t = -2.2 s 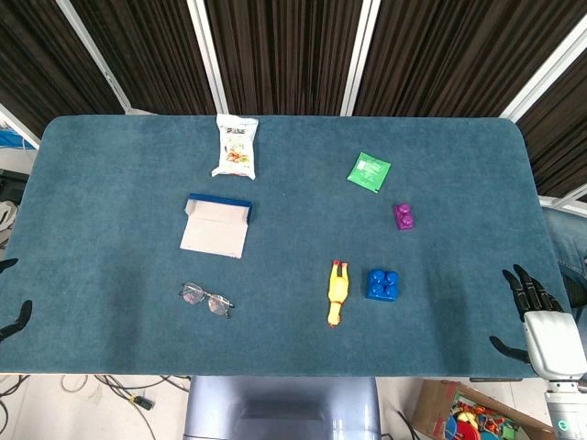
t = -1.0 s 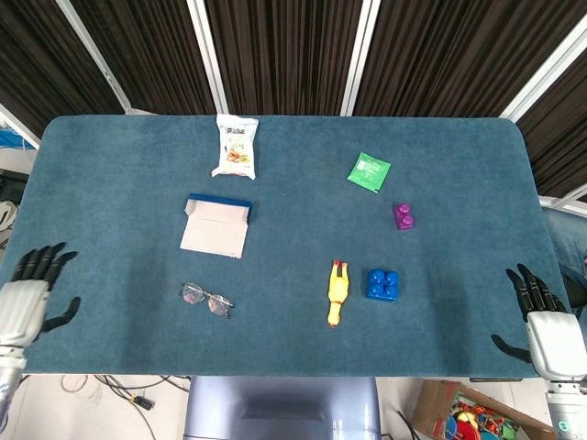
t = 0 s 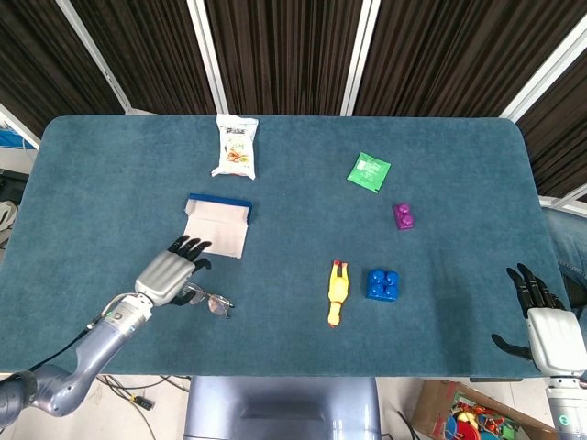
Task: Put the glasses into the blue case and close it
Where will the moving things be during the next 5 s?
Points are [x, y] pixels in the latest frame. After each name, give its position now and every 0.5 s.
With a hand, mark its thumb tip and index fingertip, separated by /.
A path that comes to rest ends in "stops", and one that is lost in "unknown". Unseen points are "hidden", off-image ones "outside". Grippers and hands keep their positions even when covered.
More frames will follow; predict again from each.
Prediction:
thin-framed eyeglasses: [206, 300] [206, 300] [206, 300] [207, 300] [207, 298] [204, 290] [200, 266] [203, 240] [212, 231] [214, 222] [218, 221]
left robot hand: [194, 292]/[209, 268] [202, 300]/[213, 282] [204, 298]/[211, 287] [206, 297]/[211, 289] [208, 294]/[211, 289] [205, 287]/[208, 282] [201, 264]/[204, 259] [205, 239]/[208, 234] [212, 229]/[215, 224] [214, 221]/[216, 215] [218, 219]/[220, 213]

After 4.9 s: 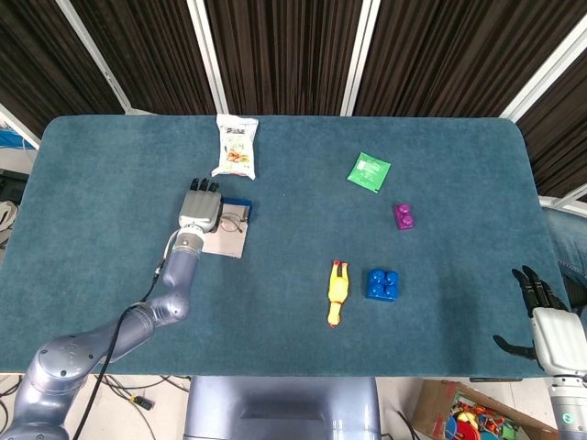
left robot hand: [218, 219]/[220, 214] [217, 218]/[219, 213] [217, 217]/[219, 208] [212, 218]/[217, 193] [205, 241]/[214, 213] [206, 252]/[214, 221] [209, 249]/[213, 216] [211, 248]/[215, 215] [213, 243]/[218, 211] [213, 239]/[218, 207] [217, 235]/[221, 204]

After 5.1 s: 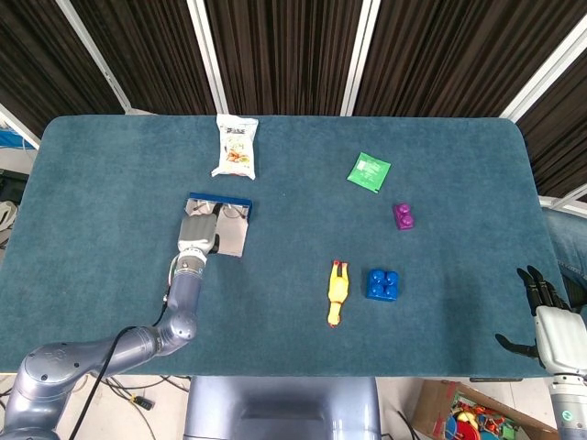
thin-framed eyeglasses: [219, 210] [221, 210] [221, 210] [221, 210] [221, 210] [221, 210] [221, 209] [220, 204] [218, 197] stops
blue glasses case: [216, 225] [216, 225] [216, 225] [216, 225] [216, 225] [216, 225] [217, 224] [217, 218] [217, 207] stops
left robot hand: [217, 235]/[221, 203] [215, 240]/[220, 207] [209, 258]/[219, 217] [208, 270]/[222, 224] [212, 258]/[226, 222] [215, 260]/[228, 222] [221, 254]/[234, 220] [224, 246]/[236, 217] [223, 229]/[232, 206] [213, 219]/[217, 203] [206, 221]/[207, 214]

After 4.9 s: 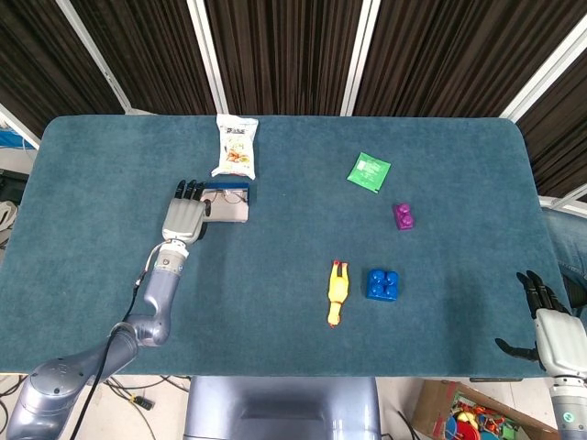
thin-framed eyeglasses: [219, 196] [219, 196] [219, 200] [218, 222] [215, 231] [225, 235] [227, 237] hidden hidden hidden hidden
blue glasses case: [217, 203] [217, 203] [217, 204] [217, 224] [215, 232] [225, 235] stops
left robot hand: [206, 221]/[208, 214] [205, 223]/[205, 218] [205, 223]/[205, 219] [197, 237]/[197, 232] [193, 237]/[194, 231] [204, 236]/[206, 230] [210, 230]/[213, 223] [215, 224]/[217, 217] [219, 219]/[222, 214] [220, 214]/[227, 191] [200, 213]/[209, 172]

